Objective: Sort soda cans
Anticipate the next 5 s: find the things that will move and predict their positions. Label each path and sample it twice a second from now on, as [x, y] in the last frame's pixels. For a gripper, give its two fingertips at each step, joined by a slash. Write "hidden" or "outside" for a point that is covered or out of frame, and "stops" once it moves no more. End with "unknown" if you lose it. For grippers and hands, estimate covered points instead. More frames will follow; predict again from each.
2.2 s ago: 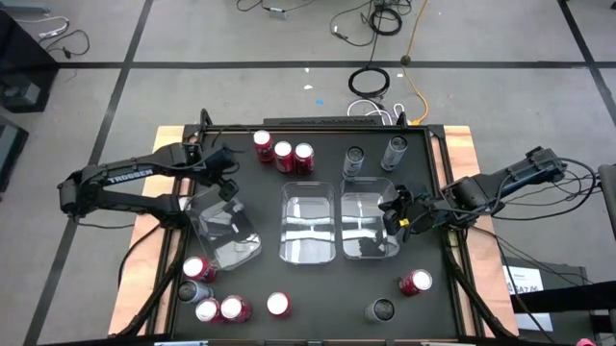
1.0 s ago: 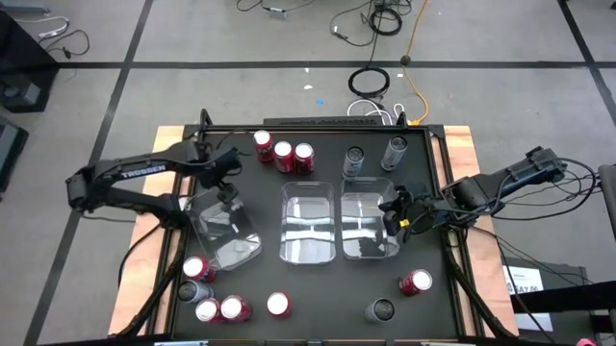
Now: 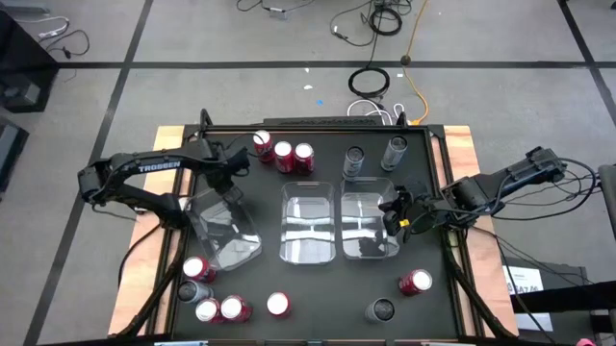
clear plastic container: [224, 229] [232, 226] [239, 220] [232, 220] [237, 216] [247, 223] [244, 226] [246, 224] stops
robot's left gripper: [222, 186]/[224, 189] [225, 187]/[226, 187] [236, 178]/[236, 178] [245, 182]/[245, 182] [258, 182]/[258, 182] [259, 186]/[259, 186] [263, 187]/[263, 188] [262, 185]/[262, 186] [263, 185]/[263, 186] [265, 181]/[265, 187] [259, 179]/[259, 186]

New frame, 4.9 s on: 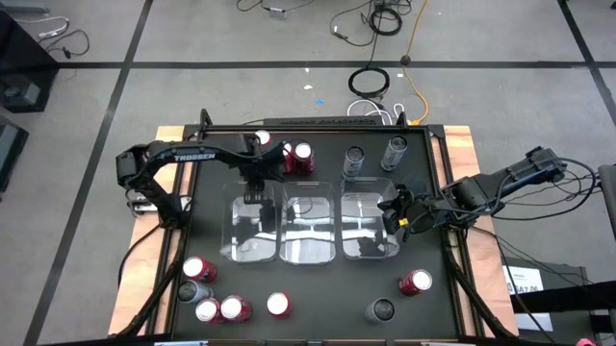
robot's left gripper: [259, 180]/[259, 188] [245, 177]/[247, 184] [226, 179]/[233, 183] [221, 195]/[229, 197] [219, 199]/[227, 201] [222, 206]/[230, 208] [224, 218]/[232, 220] [225, 215]/[229, 216] stops

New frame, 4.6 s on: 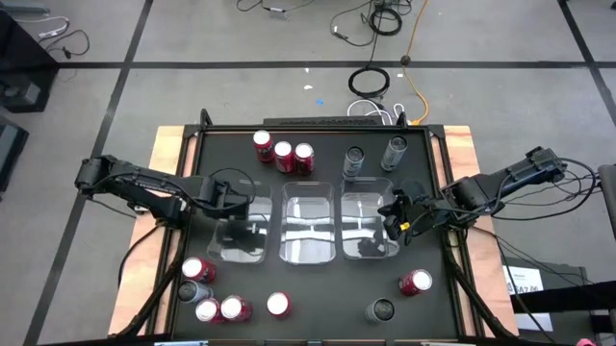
robot's left gripper: [222, 212]/[223, 212] [226, 212]/[227, 212] [226, 213]/[227, 213] [222, 214]/[229, 215] [227, 207]/[234, 208] [232, 198]/[237, 202] [233, 190]/[237, 196] stops
robot's right gripper: [378, 212]/[378, 211] [378, 214]/[378, 213] [379, 216]/[379, 215] [379, 216]/[379, 215] [378, 215]/[379, 215] [385, 201]/[385, 201] [385, 203]/[392, 201] [387, 207]/[399, 206] [389, 211]/[393, 211] [388, 214]/[388, 214] [389, 217]/[389, 217]

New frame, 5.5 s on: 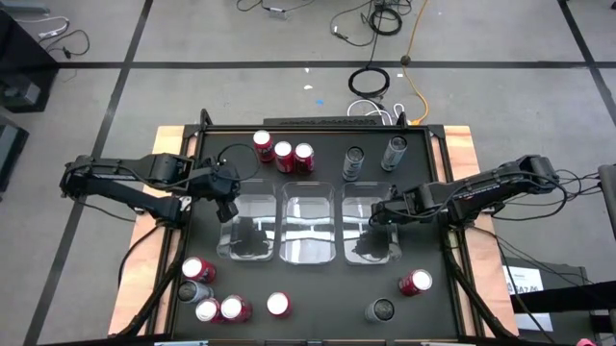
robot's left gripper: [237, 188]/[240, 195] [237, 188]/[240, 195] [237, 188]/[240, 195] [241, 187]/[244, 194] [253, 185]/[256, 192] [255, 184]/[258, 191] [255, 184]/[258, 191] [260, 181]/[263, 188] [258, 178]/[264, 188] [256, 166]/[271, 179] [265, 167]/[279, 179]
robot's right gripper: [388, 217]/[390, 217] [385, 216]/[392, 217] [387, 210]/[394, 211] [396, 202]/[401, 202] [407, 186]/[410, 183] [384, 194]/[387, 189] [362, 200]/[366, 195] [360, 202]/[364, 198] [363, 203]/[367, 198] [380, 204]/[383, 199] [380, 204]/[384, 198]

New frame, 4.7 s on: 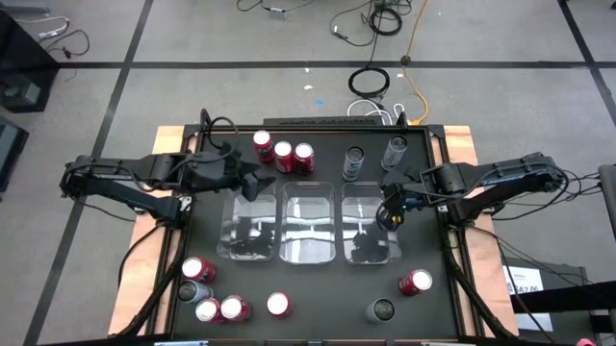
robot's left gripper: [262, 166]/[276, 178] [264, 166]/[278, 179] [249, 142]/[267, 151] [241, 125]/[257, 132] [242, 112]/[257, 126] [243, 118]/[257, 133] [249, 122]/[262, 139] [251, 122]/[262, 139] [254, 127]/[266, 143] stops
robot's right gripper: [381, 204]/[384, 199] [379, 201]/[384, 195] [379, 197]/[384, 192] [379, 196]/[384, 192] [379, 193]/[384, 189] stops

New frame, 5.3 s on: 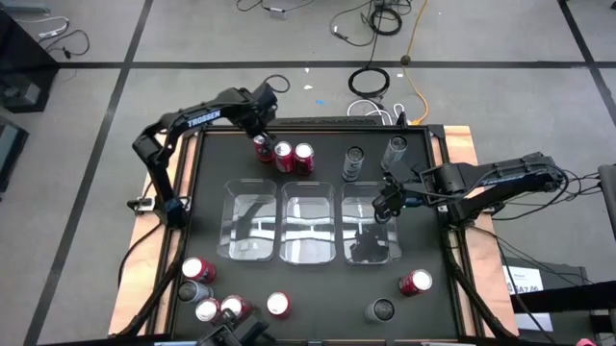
red soda can: [264, 146] [264, 147] [258, 147] [248, 149] [240, 168] [240, 184] [241, 200] [243, 210] stops
robot's left gripper: [256, 135]/[271, 147] [257, 138]/[270, 148] [253, 137]/[267, 146] [238, 139]/[253, 147] [231, 161]/[245, 170] [229, 178]/[245, 188] [230, 192]/[246, 201] [229, 194]/[245, 204] [231, 194]/[247, 204] [229, 193]/[248, 205] [227, 190]/[246, 203]

